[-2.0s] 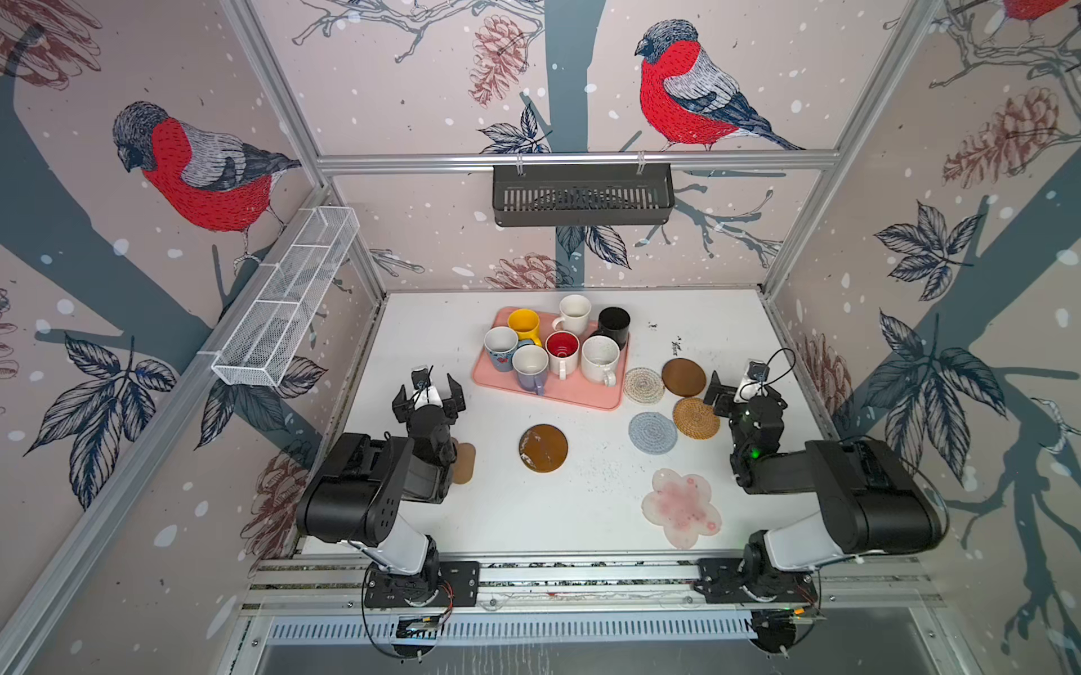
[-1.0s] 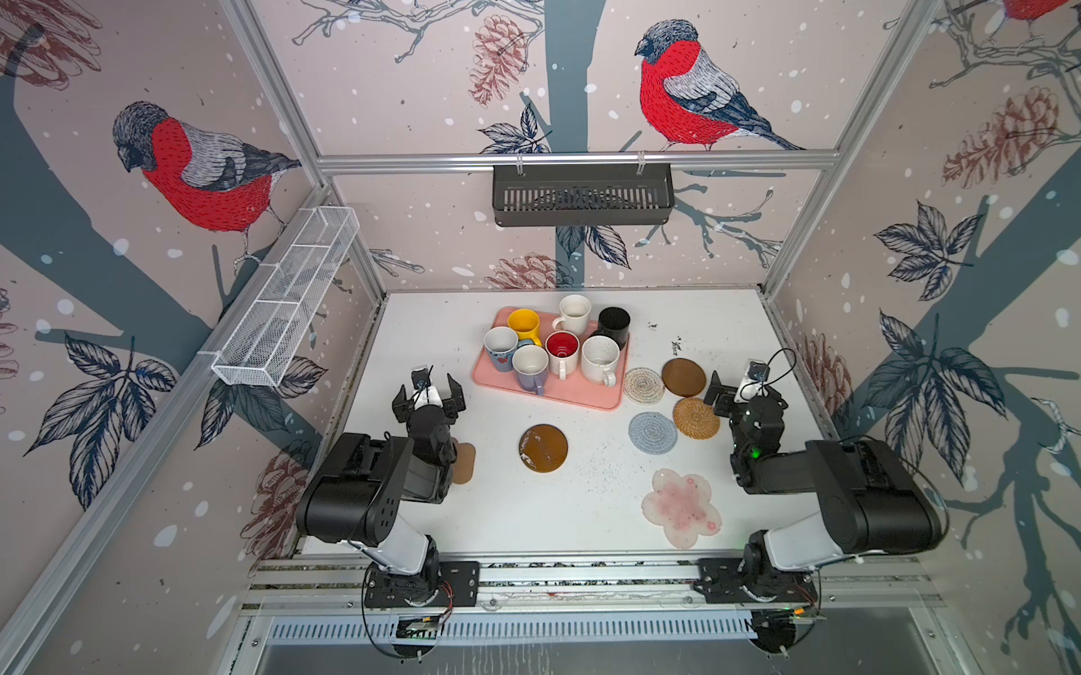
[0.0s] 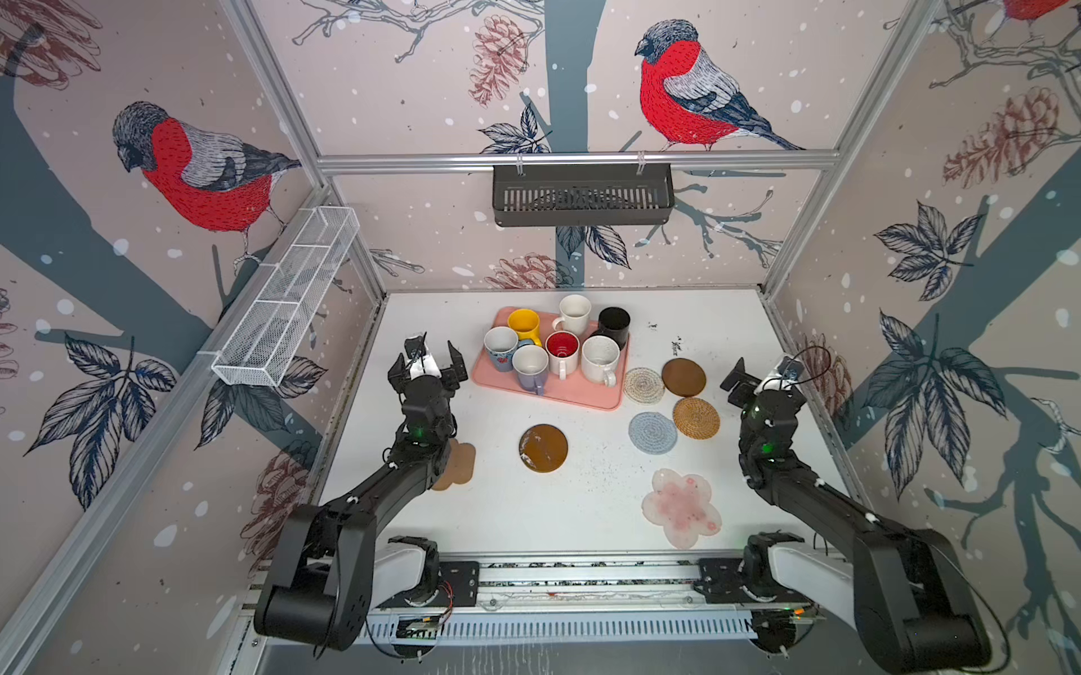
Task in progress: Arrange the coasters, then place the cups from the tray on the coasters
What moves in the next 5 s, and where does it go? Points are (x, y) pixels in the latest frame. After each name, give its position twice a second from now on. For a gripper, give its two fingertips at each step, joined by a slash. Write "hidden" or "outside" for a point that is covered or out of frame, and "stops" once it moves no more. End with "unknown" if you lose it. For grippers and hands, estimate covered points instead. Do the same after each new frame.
robot's left gripper: (403, 354)/(448, 343) (411, 357)/(458, 348) (431, 384)/(470, 376) (439, 420)/(479, 411) (445, 430)/(477, 419) (457, 464)/(483, 452) (455, 476)/(479, 463) (455, 476)/(478, 463) (447, 455)/(470, 441) (441, 451)/(470, 432) (438, 475)/(471, 448)
robot's right gripper: (740, 360)/(785, 379) (710, 357)/(752, 373) (680, 373)/(714, 382) (667, 385)/(701, 391) stops

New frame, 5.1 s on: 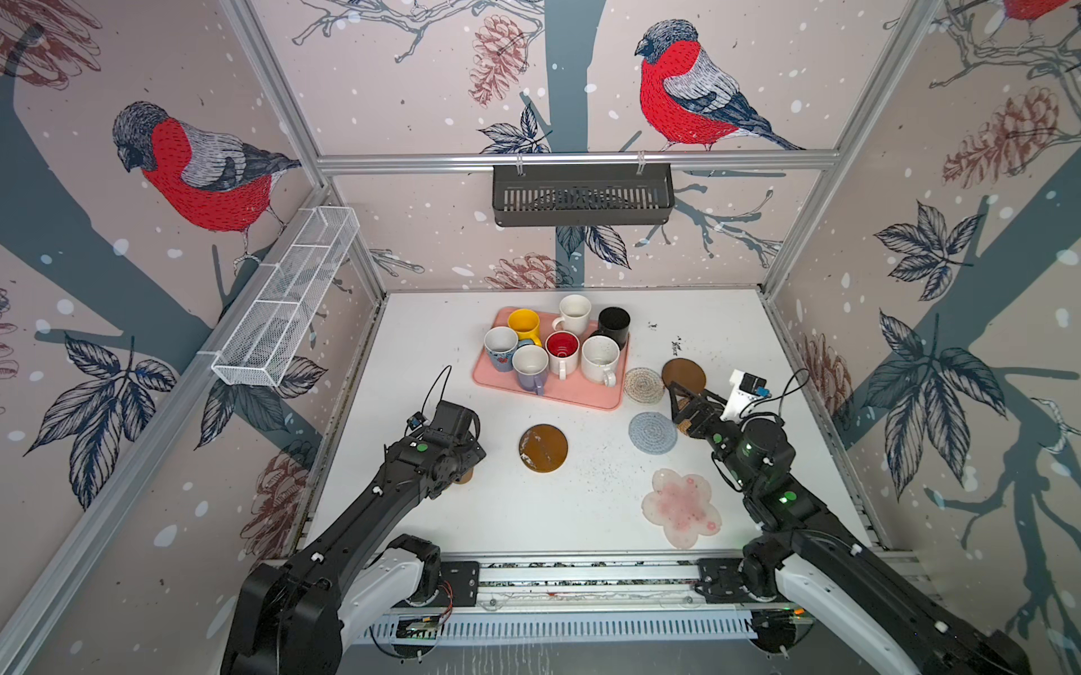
robot's left gripper: (441, 478)/(472, 451) (445, 492)/(468, 470) (446, 494)/(470, 472) (443, 487)/(466, 465) (436, 473)/(459, 451) (441, 483)/(464, 458) (445, 495)/(468, 470) (444, 484)/(466, 460) (439, 475)/(462, 451) (432, 449)/(463, 420) (433, 413)/(470, 391)
robot's right gripper: (672, 383)/(702, 391) (672, 383)/(701, 390) (673, 383)/(702, 390) (672, 383)/(702, 390) (671, 384)/(701, 392) (672, 384)/(702, 391) (672, 383)/(702, 391) (671, 385)/(700, 393) (670, 386)/(700, 394) (665, 378)/(694, 383) (634, 411)/(659, 409)

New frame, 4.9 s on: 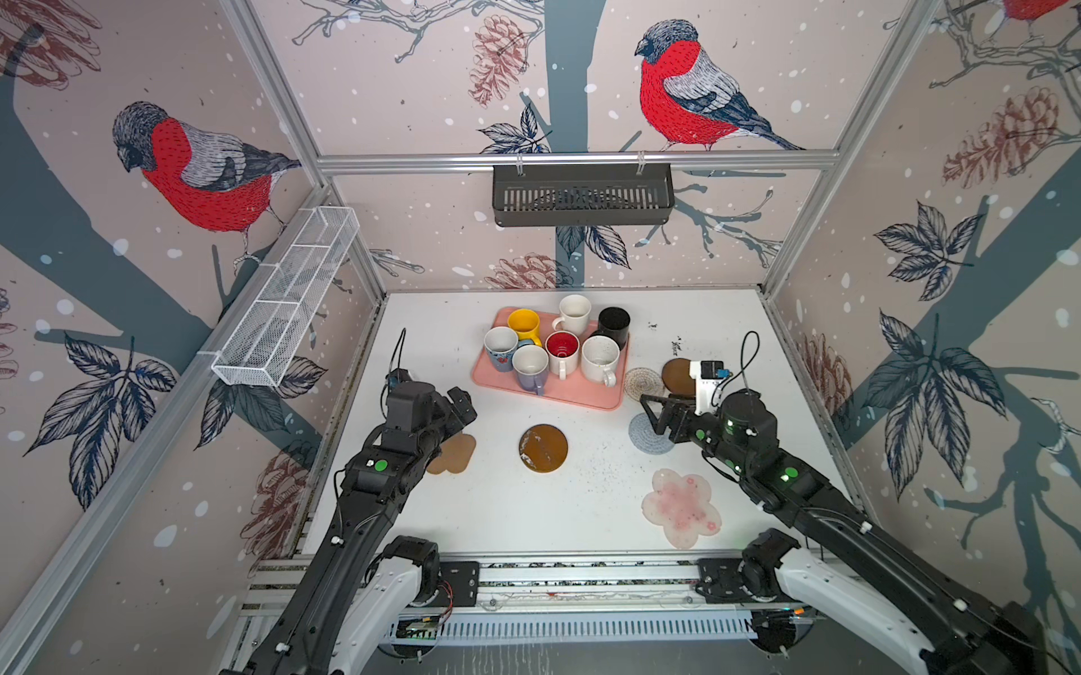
glossy brown round coaster: (542, 447) (542, 447) (542, 447) (542, 447) (542, 447) (542, 447) (538, 448) (533, 448) (526, 449) (514, 449) (508, 449)
robot's left gripper: (431, 419)/(468, 395) (451, 414)/(485, 396) stops
robot's right gripper: (641, 398)/(668, 397) (609, 449)/(636, 446) (590, 438)/(619, 437) (577, 441)/(602, 440) (567, 442)/(591, 441) (560, 442)/(581, 440) (555, 446)/(573, 445) (548, 448)/(564, 447) (535, 449)/(550, 447) (522, 451)/(536, 449) (515, 452)/(530, 450)

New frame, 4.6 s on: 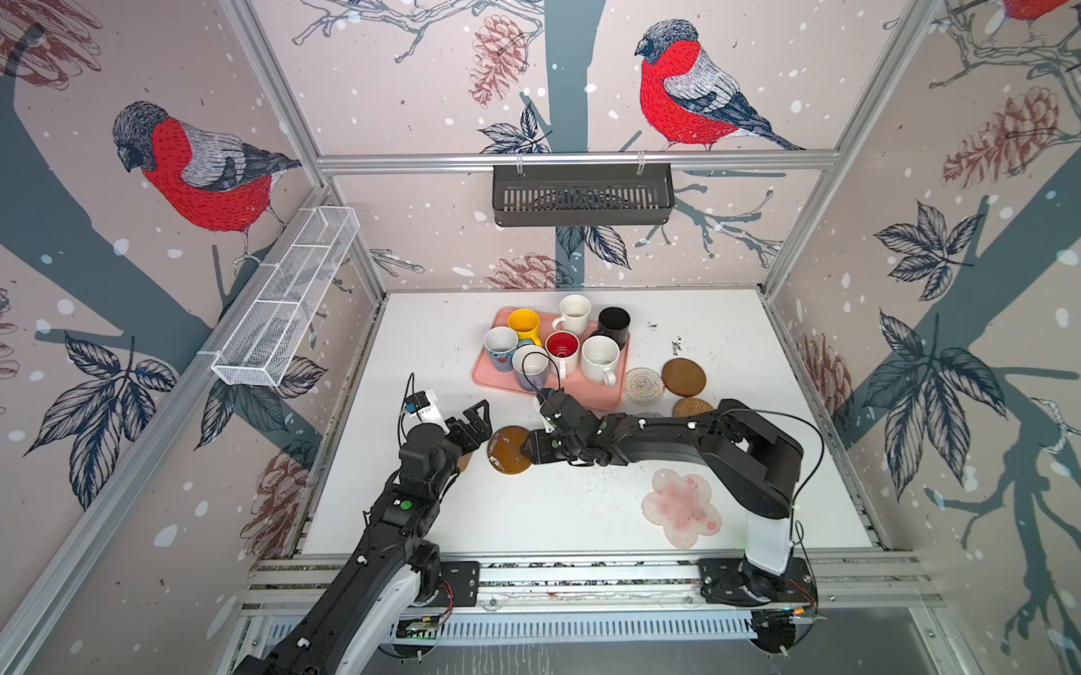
robot's left gripper: (455, 419)/(486, 403) (455, 419)/(486, 403) (455, 419)/(486, 403) (455, 419)/(486, 403) (455, 419)/(486, 404) (455, 420)/(486, 404) (455, 419)/(485, 403) (466, 413)/(500, 401) (507, 411)/(547, 407) (547, 404)/(589, 404) (542, 406)/(583, 406)
robot's right gripper: (520, 451)/(535, 449) (514, 452)/(529, 450) (509, 451)/(524, 449) (505, 452)/(519, 450) (518, 449)/(533, 447) (515, 450)/(529, 449) (503, 452)/(518, 450) (510, 444)/(530, 440) (575, 434)/(595, 432) (646, 421)/(665, 426) (647, 427)/(659, 430)

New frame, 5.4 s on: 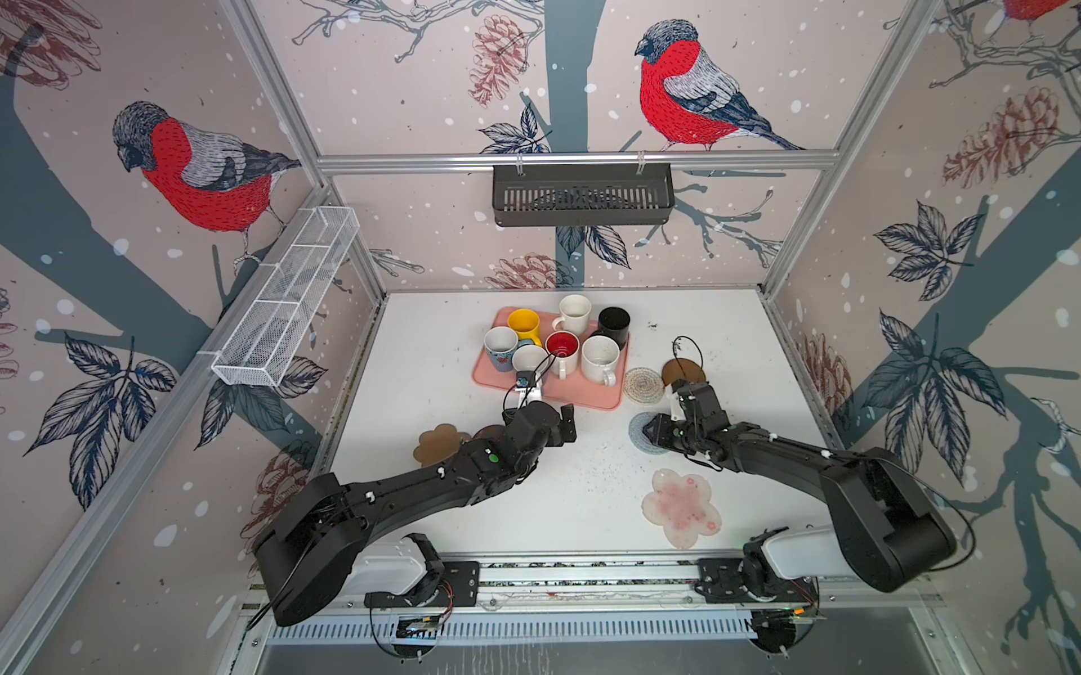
blue-grey round coaster: (652, 432) (628, 439) (593, 447) (575, 447) (558, 447) (546, 449) (546, 449) (546, 449) hidden hidden hidden
robot's left gripper: (531, 408)/(572, 407) (515, 412)/(556, 408) (492, 420)/(531, 412) (478, 428)/(516, 417) (474, 431)/(512, 421) (472, 430)/(511, 420) (472, 417)/(512, 408) (518, 414)/(556, 415) (565, 421)/(602, 427) (572, 431)/(608, 437) (572, 435)/(607, 442)
robot's right gripper: (642, 430)/(654, 433) (619, 440)/(629, 441) (584, 450)/(594, 450) (553, 447)/(564, 447) (539, 449)/(549, 448) (536, 452)/(545, 451) (532, 443)/(547, 441) (588, 431)/(605, 430) (653, 453)/(678, 458) (682, 463)/(707, 478) (687, 473)/(713, 492)

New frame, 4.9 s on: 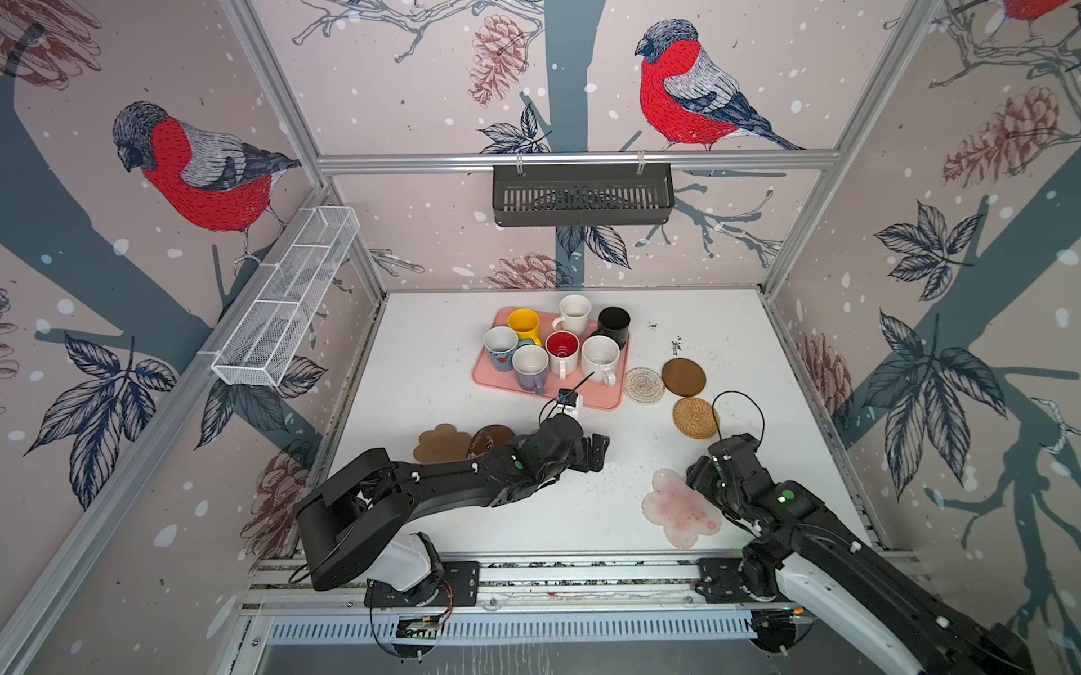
pink flower-shaped coaster: (681, 506) (674, 508) (664, 510) (664, 510) (664, 510) (656, 506) (647, 500) (644, 498) (644, 498) (637, 494) (622, 485)
robot's left gripper: (573, 434)/(608, 441) (568, 436)/(604, 444) (563, 438)/(599, 445) (563, 440)/(599, 447) (563, 440)/(600, 447) (553, 439)/(591, 445) (544, 438)/(583, 442) (548, 437)/(587, 442) (551, 439)/(591, 443) (545, 435)/(584, 439) (534, 436)/(572, 439)
robot's right gripper: (688, 472)/(714, 491) (674, 467)/(699, 485) (659, 454)/(685, 469) (655, 486)/(687, 498) (653, 489)/(686, 501) (646, 482)/(678, 493) (609, 440)/(637, 449) (639, 465)/(669, 475) (653, 499)/(683, 510) (636, 498)/(665, 510) (622, 486)/(649, 499)

